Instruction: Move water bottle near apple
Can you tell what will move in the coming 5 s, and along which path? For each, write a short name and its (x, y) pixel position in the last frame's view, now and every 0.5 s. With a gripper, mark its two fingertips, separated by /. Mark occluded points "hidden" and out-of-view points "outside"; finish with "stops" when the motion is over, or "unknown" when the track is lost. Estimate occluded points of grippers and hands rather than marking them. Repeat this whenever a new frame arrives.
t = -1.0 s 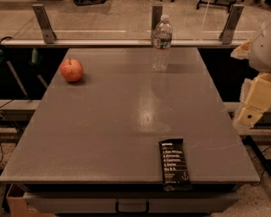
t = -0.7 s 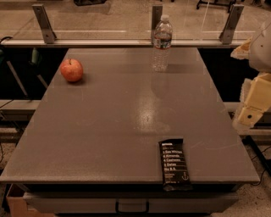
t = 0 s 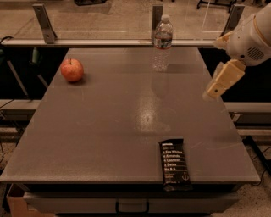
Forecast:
clear plastic water bottle: (162, 44) (162, 44) (162, 44) (162, 44) (162, 44) (162, 44) (161, 44) (163, 40) (173, 31) (159, 32) (145, 33)
robot gripper with yellow fingers: (206, 97)/(215, 44) (194, 87)/(208, 36) (189, 83)/(207, 34) (173, 80)/(199, 44) (155, 69)/(185, 47) (148, 60)/(174, 43) (145, 53)/(163, 43) (149, 46)/(159, 40) (160, 38)/(169, 32) (146, 39)/(156, 33) (133, 40)/(143, 33)

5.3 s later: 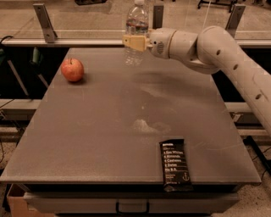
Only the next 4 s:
clear plastic water bottle: (136, 33) (114, 34) (99, 41) (92, 49) (93, 52) (93, 55) (90, 56) (91, 56) (88, 58)
robot gripper with yellow fingers: (124, 40)/(134, 33) (101, 41)/(111, 34) (87, 48)/(97, 41) (80, 56)/(90, 48) (80, 59)/(90, 51) (80, 62)/(90, 54) (77, 66)/(96, 54) (80, 70)/(108, 50) (97, 67)/(127, 44)

